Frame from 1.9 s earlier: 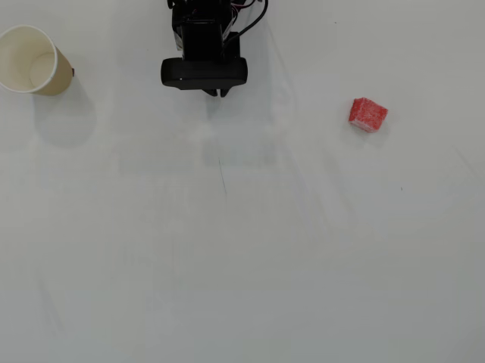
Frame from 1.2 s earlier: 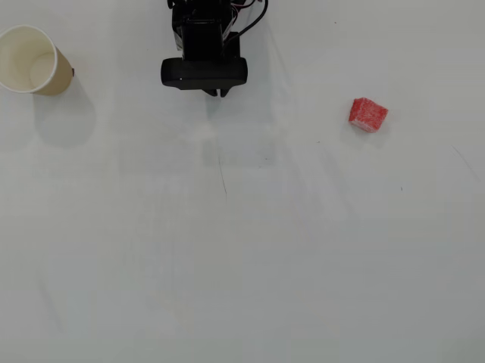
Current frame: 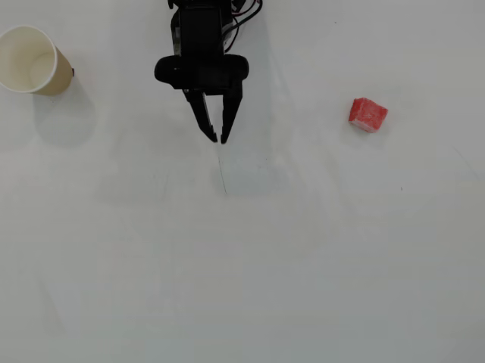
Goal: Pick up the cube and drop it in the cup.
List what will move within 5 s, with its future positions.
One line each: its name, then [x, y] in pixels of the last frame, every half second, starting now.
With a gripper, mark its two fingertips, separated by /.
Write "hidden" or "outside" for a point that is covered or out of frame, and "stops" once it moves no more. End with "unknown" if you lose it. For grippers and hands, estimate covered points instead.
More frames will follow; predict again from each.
gripper: [221, 142]/[221, 142] [238, 148]/[238, 148] [286, 132]/[286, 132] [328, 104]/[328, 104] [348, 82]/[348, 82] [353, 73]/[353, 73] [347, 83]/[332, 100] [337, 80]/[304, 119] [360, 84]/[327, 126] [376, 98]/[344, 139] [390, 106]/[359, 146]

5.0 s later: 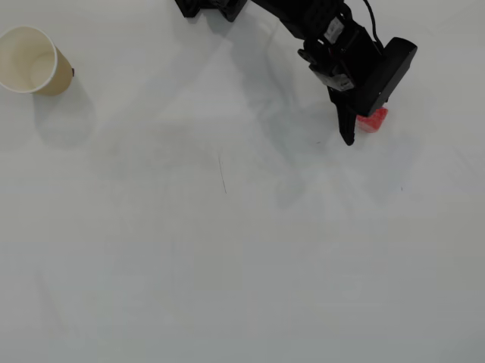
red foam cube: [368, 115] [368, 115] [368, 115] [366, 118] [365, 119] [365, 120] [343, 136] [321, 151] [283, 164] [181, 166] [86, 131]
gripper: [390, 106]/[359, 146] [386, 107]/[356, 147] [382, 111]/[351, 150] [379, 115]/[347, 154] [379, 115]/[348, 154] [379, 119]/[363, 137] [375, 119]/[361, 134] [374, 136]/[358, 151] [308, 177]/[289, 185] [210, 193]/[188, 193] [74, 152]/[54, 140]

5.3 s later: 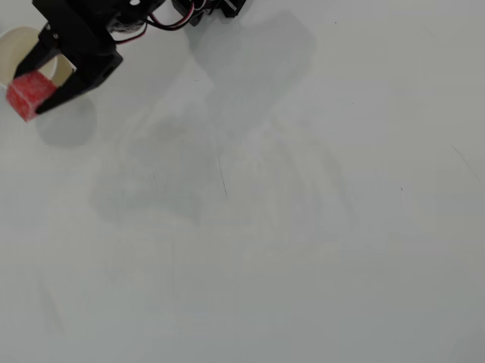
red foam cube: [30, 95] [15, 68] [2, 45] [11, 45] [8, 46] [20, 55] [26, 59] [32, 63] [36, 66] stops
gripper: [29, 115]/[12, 99] [7, 78]/outside outside [10, 63]/[1, 45] [7, 64]/outside [24, 74]/[13, 57] [24, 79]/[4, 48] [22, 78]/outside [20, 81]/outside [40, 126]/[36, 122] [154, 165]/[149, 164]

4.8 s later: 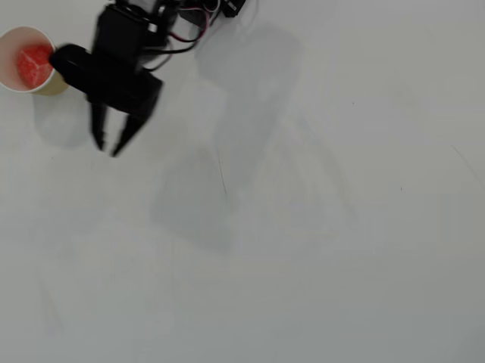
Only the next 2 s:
gripper: [104, 160]/[100, 158] [201, 153]/[198, 153] [227, 132]/[225, 132] [229, 109]/[226, 109] [229, 95]/[226, 96]

